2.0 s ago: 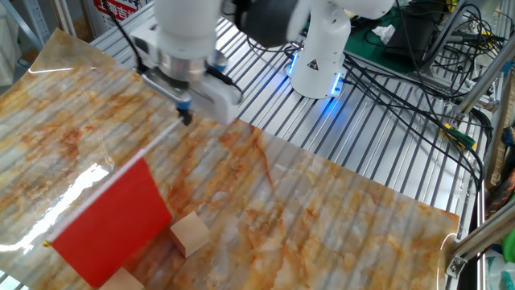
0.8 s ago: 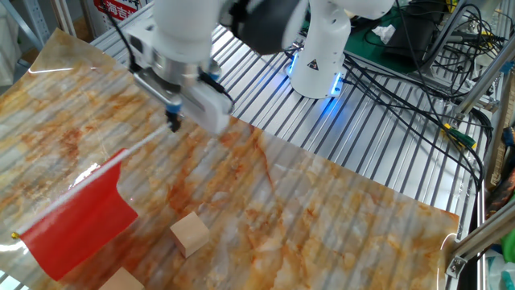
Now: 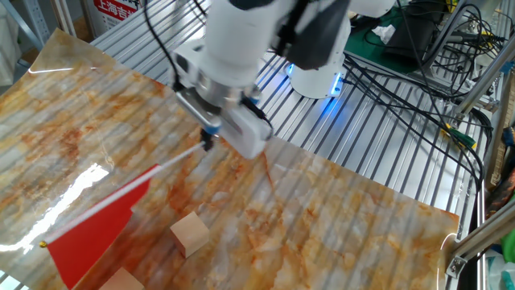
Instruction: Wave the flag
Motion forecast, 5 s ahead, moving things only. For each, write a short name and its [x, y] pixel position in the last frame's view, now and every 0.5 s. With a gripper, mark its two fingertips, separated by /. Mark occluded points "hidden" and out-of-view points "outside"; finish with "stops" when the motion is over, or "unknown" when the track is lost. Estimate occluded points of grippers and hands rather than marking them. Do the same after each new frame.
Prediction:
red flag on white pole: [101, 222] [123, 234] [126, 233] [97, 231] [81, 222] [74, 210] [73, 201] [77, 199] [81, 197] [86, 196] [97, 199]
gripper: [201, 145]/[201, 145] [226, 158]/[227, 159] [228, 160]/[228, 160] [204, 148]/[205, 149] [182, 135]/[183, 135] [154, 111]/[154, 112] [144, 98]/[144, 99] [148, 94]/[149, 95] [165, 101]/[166, 102] [177, 107]/[178, 107] [196, 118]/[197, 118]

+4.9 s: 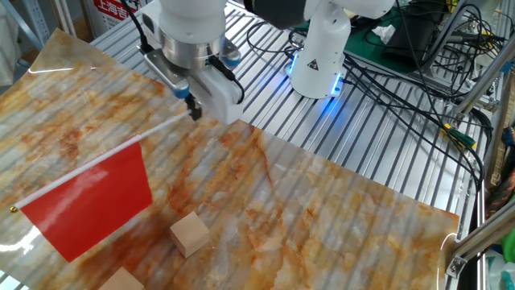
red flag on white pole: [94, 197] [106, 209] [93, 227] [83, 241] [89, 252] [98, 260] [109, 264] [111, 265] [109, 265] [107, 265] [104, 266]
gripper: [193, 116]/[194, 116] [209, 137]/[209, 137] [188, 141]/[189, 142] [163, 137]/[163, 138] [168, 150]/[169, 151] [186, 175]/[186, 175] [208, 190]/[208, 191] [214, 199]/[215, 199] [213, 204]/[214, 204] [207, 203]/[207, 203] [205, 204]/[205, 204]

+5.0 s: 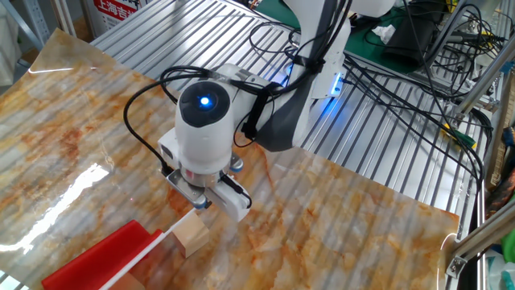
gripper: [205, 204]/[205, 204] [209, 204]/[210, 204] [212, 205]/[212, 206] [212, 205]/[213, 206] [210, 210]/[211, 210] [210, 210]/[210, 210] [210, 210]/[210, 210] [210, 210]/[210, 210] [210, 210]/[210, 210] [210, 210]/[210, 210] [194, 198]/[221, 222]

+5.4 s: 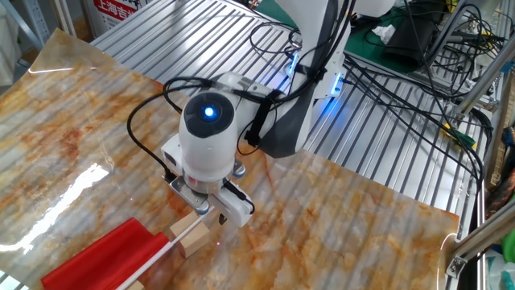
gripper: [194, 197]/[221, 221] [193, 196]/[221, 220] [191, 192]/[220, 216] [186, 177]/[218, 200] [187, 177]/[218, 199] [187, 166]/[221, 188] [189, 150]/[224, 172] [194, 146]/[229, 168] stops

